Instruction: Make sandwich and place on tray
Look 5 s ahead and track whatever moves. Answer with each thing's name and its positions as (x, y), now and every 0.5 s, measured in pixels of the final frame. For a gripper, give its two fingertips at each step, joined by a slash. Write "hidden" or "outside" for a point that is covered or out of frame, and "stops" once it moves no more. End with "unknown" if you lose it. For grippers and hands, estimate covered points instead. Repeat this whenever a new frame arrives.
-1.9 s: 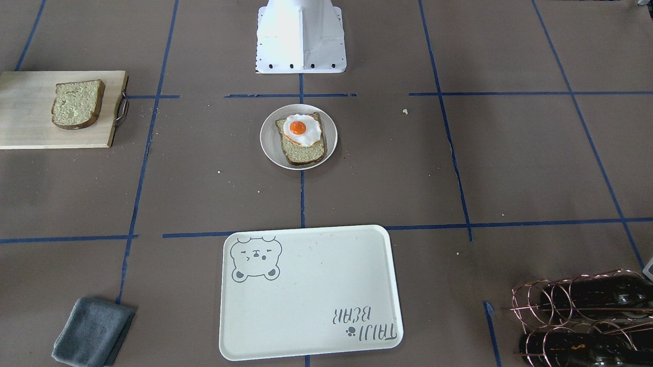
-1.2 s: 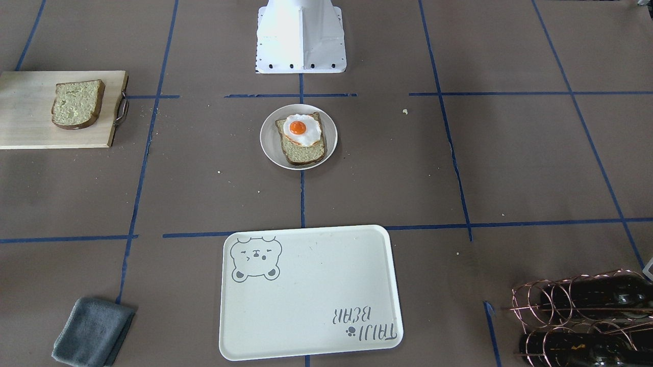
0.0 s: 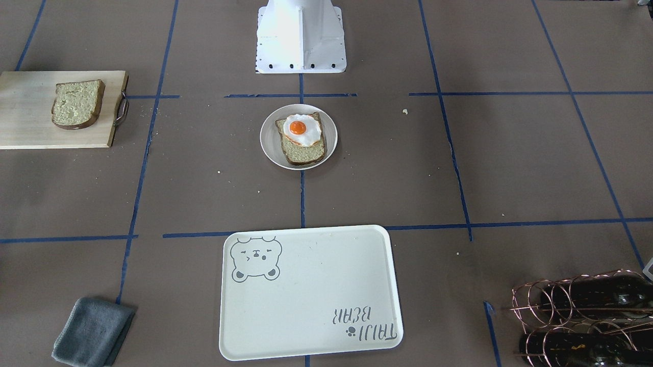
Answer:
robot's right gripper: outside (33, 108)/(2, 114) (52, 106)/(30, 111) (61, 107)/(42, 111) (62, 108)/(43, 111) (65, 107)/(47, 110) (65, 106)/(48, 109) (66, 106)/(50, 108) (66, 106)/(54, 108) (62, 107)/(61, 107) (62, 101)/(61, 102)

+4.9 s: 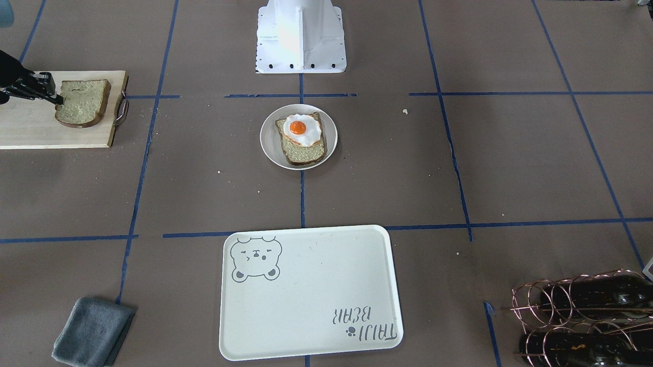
plain bread slice: (83, 103) (85, 97) (148, 101) (216, 105) (285, 109) (296, 114) (299, 119) (303, 125) stops
robot's left gripper: outside outside outside outside outside outside outside outside outside/(640, 98) (586, 120)/(559, 109) (453, 121)/(429, 117)
robot's right gripper: (62, 103)/(61, 103) (62, 91)/(61, 92) (105, 101)/(104, 102) (200, 107)/(199, 107) (271, 106)/(270, 107) (286, 115)/(284, 116) (285, 123)/(284, 123) (285, 122)/(284, 123) (287, 121)/(273, 129) (246, 140)/(224, 149) (167, 167)/(145, 171)

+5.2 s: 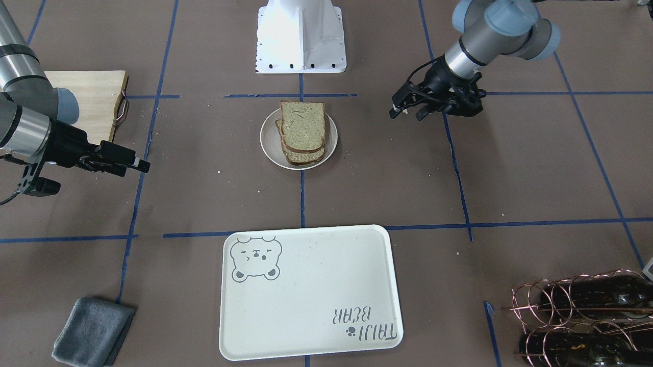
plain bread slice: (303, 125) (303, 125) (303, 125) (303, 125) (303, 125) (303, 125) (303, 125) (302, 125) (293, 126) (297, 180) (302, 234)
round white plate: (298, 137) (298, 137) (298, 137) (298, 137) (298, 137) (298, 137) (298, 137) (297, 136) (291, 137) (297, 190) (303, 243)
bread slice with fried egg: (301, 139) (301, 139) (301, 139) (301, 139) (301, 139) (301, 139) (301, 139) (300, 138) (293, 139) (298, 191) (303, 244)
robot's left gripper: (417, 119)/(392, 117) (378, 121)/(354, 122) (368, 121)/(345, 123) (360, 124)/(338, 126) (351, 127)/(331, 128) (343, 127)/(329, 128) (335, 125)/(325, 126) (330, 127)/(325, 127) (323, 125)/(321, 125) (329, 154)/(328, 155) (338, 223)/(336, 224)
robot's right gripper: (149, 169)/(127, 173) (118, 173)/(93, 181) (85, 184)/(54, 195) (46, 179)/(5, 193) (19, 149)/outside (19, 147)/outside (20, 146)/outside (20, 145)/outside (20, 144)/outside stops

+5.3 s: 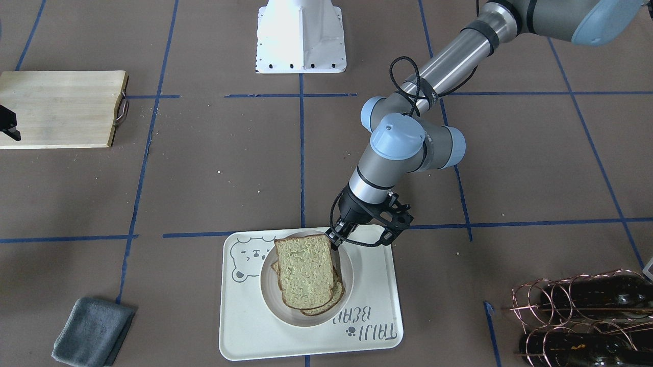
robot's left gripper: (334, 246)/(333, 247) (332, 250)/(331, 251) (334, 249)/(331, 251) (354, 238)/(341, 245) (415, 193)/(402, 194) (535, 157)/(519, 152) (624, 133)/(606, 127) (651, 115)/(630, 110) outside/(628, 100) stops
robot's right gripper: (18, 138)/outside (20, 135)/outside (23, 134)/outside (23, 133)/outside (13, 133)/outside outside outside outside stops

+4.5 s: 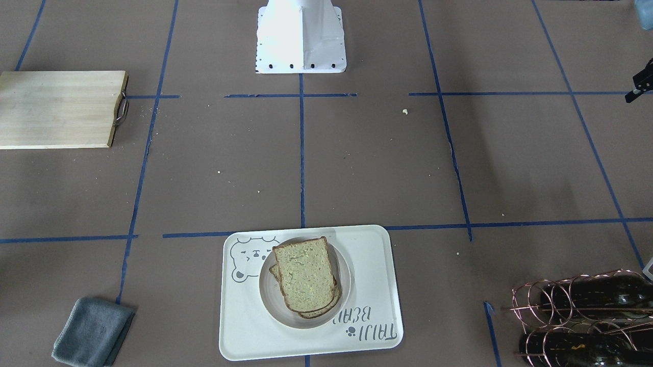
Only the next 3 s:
robot's left gripper: outside/(629, 101) outside/(628, 101) outside/(628, 95) outside/(640, 93) outside/(652, 97) outside outside

